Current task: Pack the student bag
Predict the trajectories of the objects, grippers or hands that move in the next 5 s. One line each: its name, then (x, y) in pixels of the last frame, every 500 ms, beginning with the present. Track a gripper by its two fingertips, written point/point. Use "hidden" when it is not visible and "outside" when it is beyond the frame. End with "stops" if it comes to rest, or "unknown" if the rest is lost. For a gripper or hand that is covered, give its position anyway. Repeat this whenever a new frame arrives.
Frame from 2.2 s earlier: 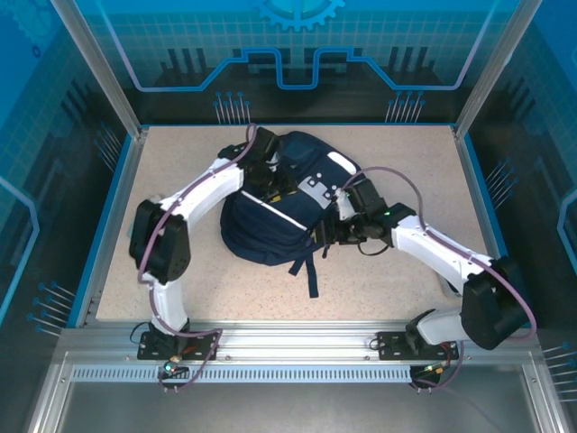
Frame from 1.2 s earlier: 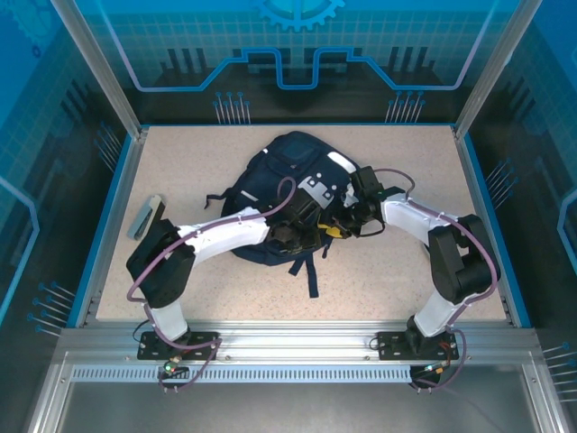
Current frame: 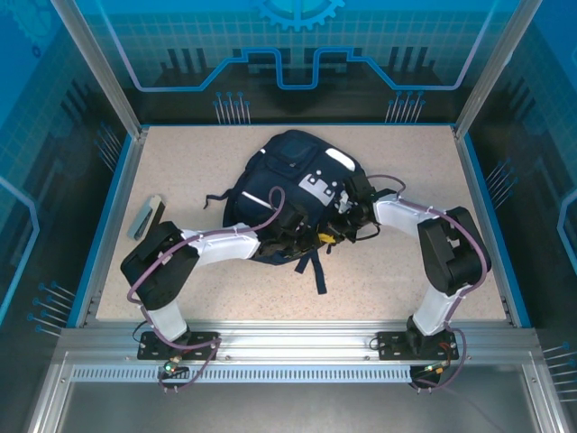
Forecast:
robot's left gripper: (310, 246)/(317, 243) (312, 245)/(319, 242) (318, 241)/(324, 238) (320, 237)/(328, 234) (317, 239)/(325, 236) (308, 242)/(316, 238) (309, 243)/(317, 238) (309, 244)/(317, 240) (309, 243)/(316, 240) (304, 244)/(310, 241) (305, 243)/(306, 242)
robot's right gripper: (318, 236)/(320, 237) (320, 233)/(324, 235) (331, 227)/(335, 231) (336, 232)/(341, 236) (335, 238)/(338, 240) (323, 239)/(325, 241) (330, 226)/(340, 234) (329, 214)/(338, 223) (326, 221)/(328, 223) stops

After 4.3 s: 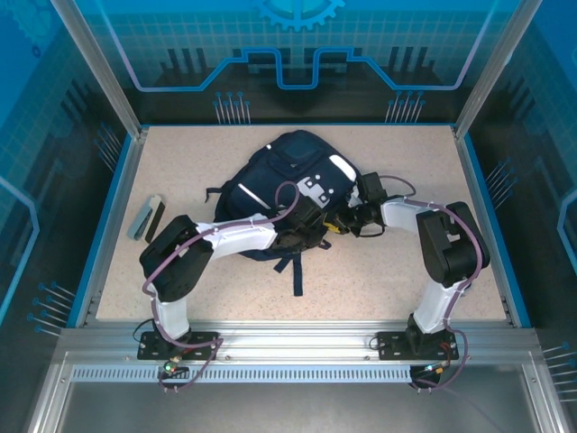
navy blue backpack: (287, 196) (288, 196) (288, 197) (299, 199) (298, 200) stops
robot's left gripper: (306, 244)/(313, 241) (304, 243)/(307, 242) (301, 241)/(302, 241) (280, 251)/(281, 251) (301, 256)/(314, 256) (297, 256)/(311, 255) (292, 253)/(310, 253) (296, 255)/(305, 255) (300, 256)/(305, 256) (301, 250)/(302, 250) (297, 250)/(298, 250)
robot's right gripper: (324, 224)/(326, 226) (324, 224)/(326, 226) (330, 224)/(331, 225) (349, 219)/(349, 219) (337, 227)/(337, 228) (334, 230)/(334, 230) (334, 230)/(334, 230) (334, 230)/(334, 230) (333, 230)/(334, 230) (337, 229)/(337, 229) (340, 229)/(341, 229)

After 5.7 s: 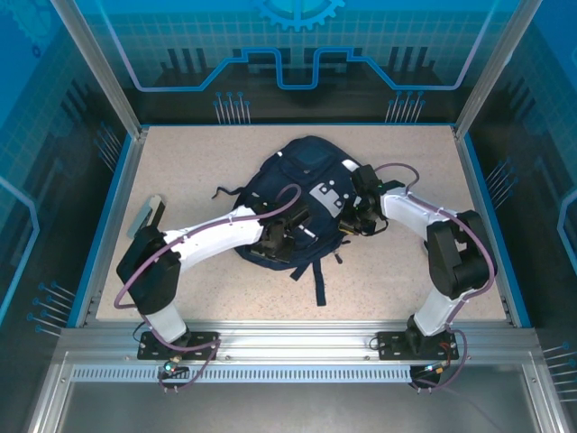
navy blue backpack: (298, 202) (299, 202) (300, 202) (305, 203) (312, 204) stops
robot's left gripper: (273, 256)/(274, 256) (269, 255)/(272, 256) (266, 260)/(272, 262) (271, 259)/(271, 260) (268, 252)/(268, 253) (286, 246)/(305, 245) (301, 252)/(312, 250) (306, 254)/(307, 254) (305, 246)/(306, 246) (307, 247)/(308, 247) (299, 244)/(300, 244)
robot's right gripper: (345, 229)/(345, 229) (345, 227)/(346, 228) (346, 227)/(347, 227) (347, 227)/(348, 227) (358, 211)/(366, 214) (359, 208)/(375, 215) (356, 220)/(371, 227) (350, 227)/(364, 234) (328, 231)/(340, 239) (332, 232)/(341, 240) (340, 231)/(340, 231)

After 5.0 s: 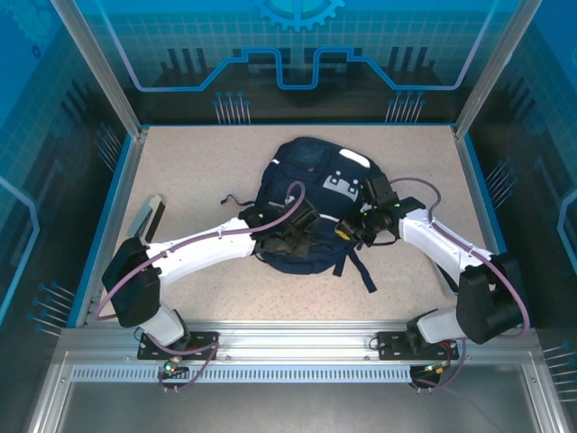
navy blue backpack: (316, 205) (325, 206) (328, 196) (332, 198) (331, 199) (329, 201) (326, 203) (311, 208) (290, 215) stops
black phone-shaped case with pale edges: (448, 263) (448, 263) (448, 263) (448, 263) (448, 263) (448, 263) (448, 263) (448, 263) (448, 263) (438, 259) (412, 248)
robot's left gripper: (299, 244)/(300, 244) (273, 229)/(274, 229) (274, 207)/(275, 208) (285, 211)/(286, 211) (284, 218)/(285, 218) (280, 217)/(281, 217) (272, 212)/(273, 212) (253, 204)/(254, 204) (216, 219)/(233, 215) (215, 214)/(242, 207) (219, 216)/(246, 208)
robot's right gripper: (340, 231)/(340, 231) (361, 224)/(361, 224) (365, 210)/(365, 210) (326, 211)/(343, 211) (302, 219)/(318, 210) (304, 214)/(304, 214) (300, 217)/(300, 217) (329, 205)/(349, 200) (412, 224)/(439, 239) (431, 246)/(455, 271) (380, 226)/(404, 247)

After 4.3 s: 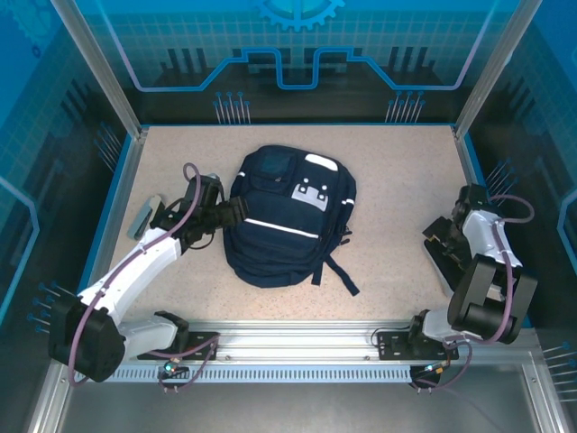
black phone-shaped case with pale edges: (448, 263) (422, 253) (396, 242) (389, 238) (387, 235) (389, 236) (393, 239) (393, 235) (395, 231) (398, 228) (399, 227)
robot's left gripper: (214, 214)/(240, 207) (217, 215)/(245, 208) (222, 215)/(249, 207) (224, 214)/(252, 206) (226, 213)/(253, 205) (226, 212)/(254, 205) (228, 213)/(256, 206) (255, 208)/(282, 214) (279, 211)/(295, 233) (291, 232)/(295, 258) (283, 235)/(284, 247)
robot's right gripper: (432, 240)/(458, 263) (407, 237)/(430, 261) (382, 215)/(407, 235) (386, 229)/(408, 250) (368, 247)/(398, 260) (370, 240)/(399, 256) (372, 244)/(401, 259) (373, 247)/(394, 256) (381, 240)/(401, 248) stops

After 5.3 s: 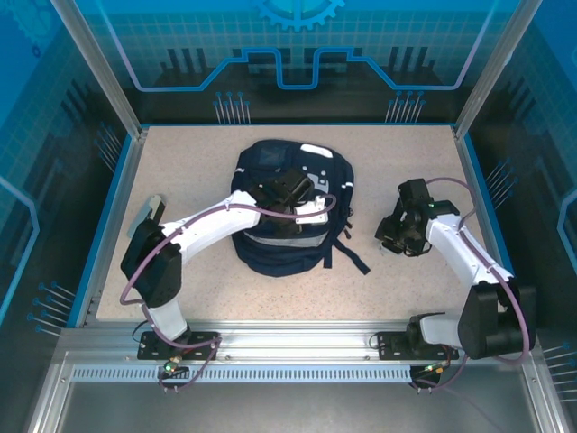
navy blue backpack: (291, 207) (296, 206) (300, 205) (300, 204) (300, 204) (300, 204) (300, 204) (301, 202) (302, 201) stops
black phone-shaped case with pale edges: (399, 227) (362, 219) (332, 212) (328, 210) (324, 208) (322, 206) (322, 204) hidden hidden hidden hidden
robot's left gripper: (296, 222)/(296, 224) (310, 187)/(311, 189) (312, 179)/(313, 180) (314, 179)/(315, 181) (315, 180)/(316, 182) (316, 182)/(317, 183) (316, 182)/(317, 183) (317, 183)/(318, 184) (322, 183)/(323, 184) (330, 178)/(339, 182) (263, 198)/(283, 190)
robot's right gripper: (383, 237)/(403, 246) (345, 244)/(364, 246) (320, 222)/(340, 225) (327, 222)/(348, 228) (327, 233)/(337, 239) (326, 229)/(334, 235) (323, 228)/(333, 237) (326, 216)/(331, 220) (328, 186)/(330, 188) (368, 217)/(379, 227) (333, 227)/(357, 234)

